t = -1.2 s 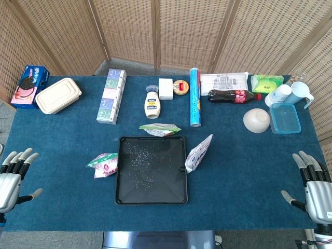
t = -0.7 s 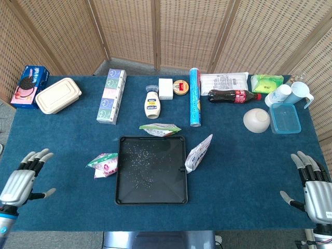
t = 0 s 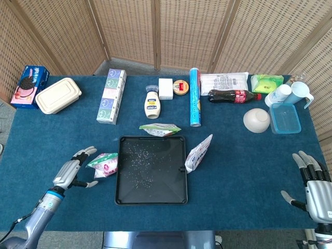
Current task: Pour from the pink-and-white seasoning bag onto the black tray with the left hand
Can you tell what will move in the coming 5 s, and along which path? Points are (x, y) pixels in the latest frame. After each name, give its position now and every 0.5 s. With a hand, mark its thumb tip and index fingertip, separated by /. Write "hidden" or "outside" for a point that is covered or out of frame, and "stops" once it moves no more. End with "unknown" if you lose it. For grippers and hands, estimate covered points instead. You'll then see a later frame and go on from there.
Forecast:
pink-and-white seasoning bag: (105, 165) (105, 165) (106, 167) (106, 162) (99, 166) (107, 166) (118, 160) (120, 159) (123, 158) (123, 157) (112, 156)
left robot hand: (98, 182)/(96, 150) (106, 182)/(106, 151) (108, 178)/(107, 154) (107, 173)/(104, 154) (95, 174)/(98, 155) (97, 170)/(106, 154) (108, 162)/(119, 149) (111, 160)/(122, 147) (115, 160)/(125, 146) (113, 161)/(122, 145) (102, 163)/(109, 145)

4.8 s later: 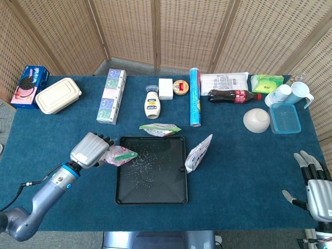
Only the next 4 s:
pink-and-white seasoning bag: (117, 156) (104, 156) (104, 157) (109, 163) (107, 167) (104, 175) (102, 183) stops
left robot hand: (105, 161)/(115, 144) (99, 166)/(101, 146) (102, 167)/(100, 148) (105, 171)/(106, 145) (102, 174)/(104, 142) (96, 181)/(101, 149) (93, 183)/(96, 151) (80, 178)/(80, 145) (50, 176)/(45, 142)

